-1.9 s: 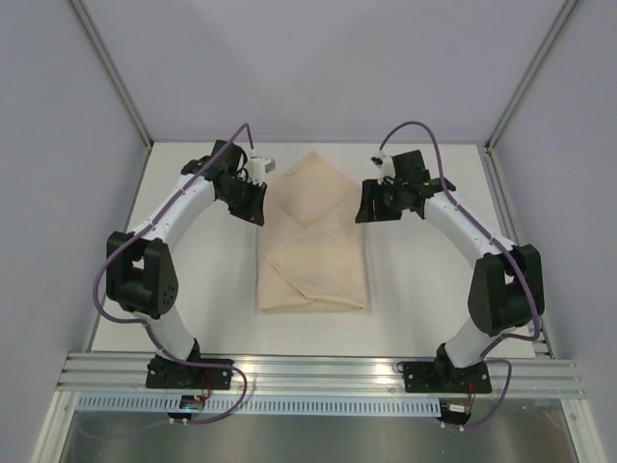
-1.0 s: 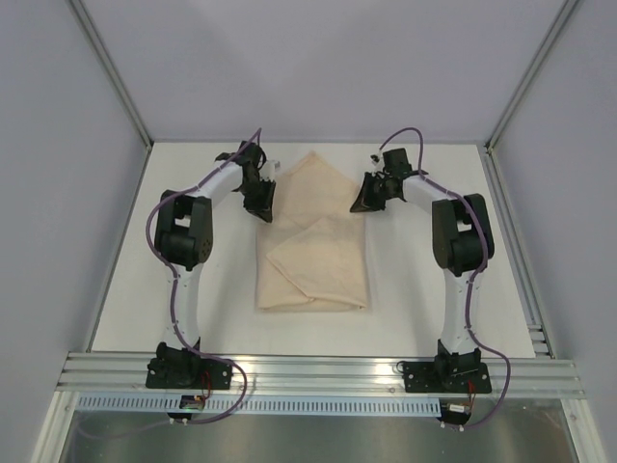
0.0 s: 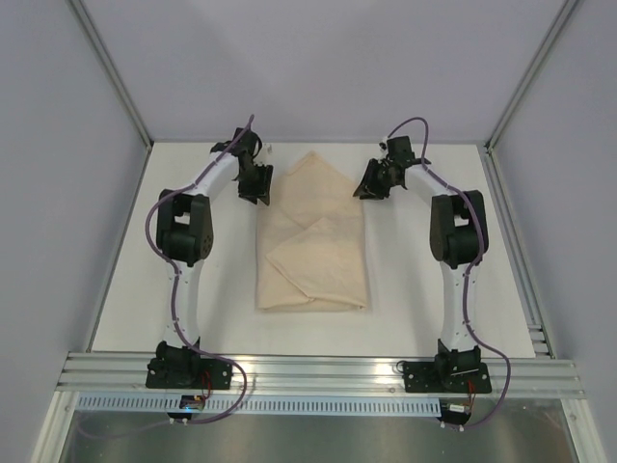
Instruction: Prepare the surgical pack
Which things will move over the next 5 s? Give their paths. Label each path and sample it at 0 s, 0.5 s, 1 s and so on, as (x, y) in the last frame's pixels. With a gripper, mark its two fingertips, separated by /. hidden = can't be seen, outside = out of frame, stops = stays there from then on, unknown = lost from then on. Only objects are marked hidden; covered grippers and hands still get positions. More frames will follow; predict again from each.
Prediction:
beige cloth-wrapped pack: (312, 239) (312, 239) (312, 239) (312, 232) (313, 245) (313, 268) (312, 274) (312, 274) (311, 277) (309, 282) (308, 286)
robot's left gripper: (257, 202)/(270, 203) (256, 202)/(270, 203) (268, 202)/(268, 202) (267, 190)/(267, 190) (264, 208)/(264, 208) (260, 250)/(260, 250) (260, 256)/(260, 256) (260, 257)/(260, 257) (255, 251)/(257, 259) (244, 249)/(248, 262) (246, 249)/(257, 259)
robot's right gripper: (356, 194)/(361, 196) (359, 190)/(367, 194) (358, 192)/(358, 192) (360, 180)/(360, 180) (369, 199)/(369, 199) (368, 265)/(375, 267) (363, 271)/(379, 273) (331, 274)/(346, 279) (330, 275)/(330, 275) (333, 304)/(334, 305) (347, 318)/(366, 322)

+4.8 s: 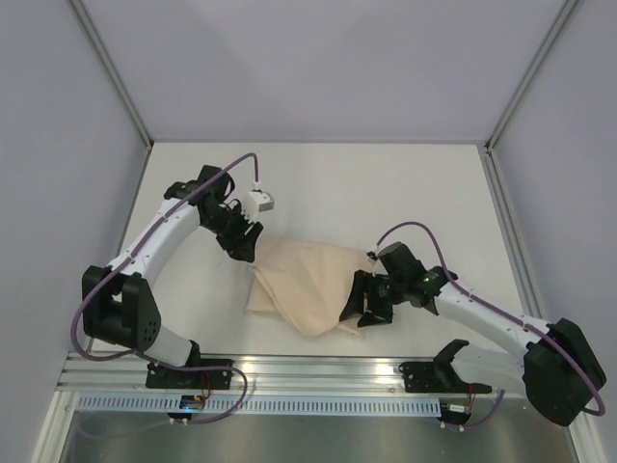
beige cloth-wrapped pack: (308, 286) (308, 286) (308, 286) (311, 262) (313, 243) (313, 243) (313, 243) (314, 246) stops
robot's left gripper: (246, 249)/(254, 261) (249, 250)/(261, 257) (258, 262)/(258, 262) (255, 254)/(255, 254) (253, 227)/(258, 231) (253, 231)/(264, 237) (259, 240)/(265, 243) (261, 238)/(261, 238) (258, 250)/(260, 250) (249, 228)/(260, 248) (279, 263)/(281, 296)
robot's right gripper: (340, 319)/(357, 324) (358, 296)/(380, 303) (357, 286)/(364, 288) (354, 263)/(354, 263) (361, 225)/(372, 228) (367, 234)/(370, 235) (368, 235)/(369, 235) (373, 232)/(373, 232) (369, 245)/(372, 246) (376, 234)/(391, 238) (327, 281)/(341, 285)

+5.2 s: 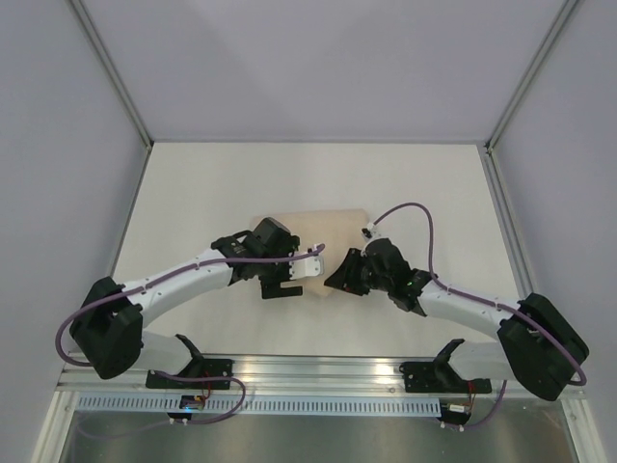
robot's left gripper: (283, 258)/(284, 291) (285, 258)/(287, 290) (285, 264)/(285, 295) (285, 267)/(286, 285) (286, 269)/(286, 285) (288, 274)/(288, 278) (289, 275)/(289, 276) (289, 275)/(289, 276) (291, 274)/(291, 276) (292, 271)/(293, 273) (294, 270)/(295, 271)
robot's right gripper: (325, 283)/(330, 284) (325, 296)/(325, 296) (327, 295)/(327, 295) (327, 293)/(327, 293) (328, 293)/(328, 293) (328, 291)/(329, 291) (330, 289)/(338, 292) (341, 292)/(341, 292) (316, 285)/(316, 285) (305, 273)/(305, 273) (312, 258)/(312, 258)

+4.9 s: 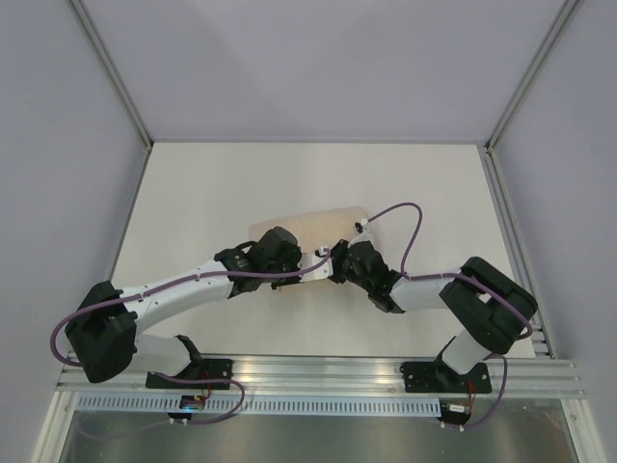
robot's left gripper: (294, 270)/(294, 272) (295, 269)/(295, 270) (294, 270)/(294, 272) (292, 273)/(292, 275) (288, 275)/(287, 291) (299, 263)/(299, 286) (307, 266)/(306, 291) (308, 278)/(308, 278) (305, 278)/(305, 278) (299, 285)/(299, 285) (298, 284)/(298, 284)
robot's right gripper: (310, 261)/(310, 261) (315, 255)/(315, 255) (328, 249)/(328, 249) (345, 250)/(345, 250) (358, 251)/(359, 251) (330, 248)/(330, 248) (338, 266)/(338, 266) (360, 266)/(367, 268) (362, 273)/(364, 274) (361, 272)/(361, 272) (362, 265)/(376, 269)

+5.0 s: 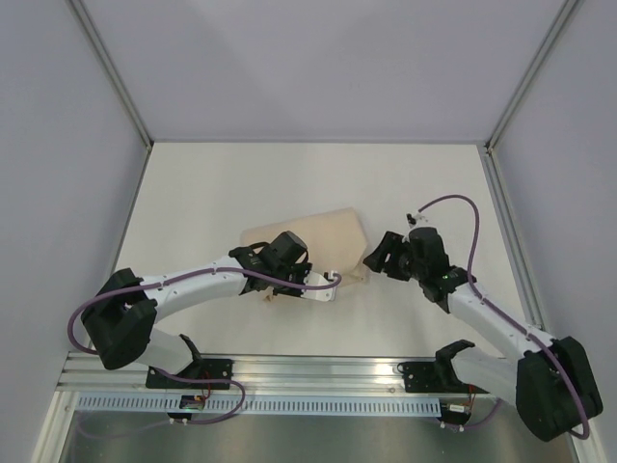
beige cloth-wrapped pack: (308, 253) (308, 253) (308, 256) (304, 257) (292, 257) (313, 248) (363, 237) (372, 238) stops
robot's left gripper: (298, 284)/(298, 285) (297, 282)/(296, 287) (288, 275)/(284, 300) (238, 242)/(250, 270) (204, 236)/(226, 258) (208, 246)/(228, 266) (208, 244)/(228, 264) (207, 245)/(228, 265) (206, 251)/(226, 271) (204, 253)/(225, 274) (183, 255)/(209, 269)
robot's right gripper: (364, 260)/(381, 265) (349, 242)/(365, 246) (350, 251)/(352, 252) (350, 253)/(352, 254) (329, 257)/(331, 258) (365, 235)/(366, 236) (413, 231)/(415, 232) (439, 234)/(449, 240) (402, 252)/(402, 252) (418, 232)/(443, 242) (486, 235)/(514, 261)

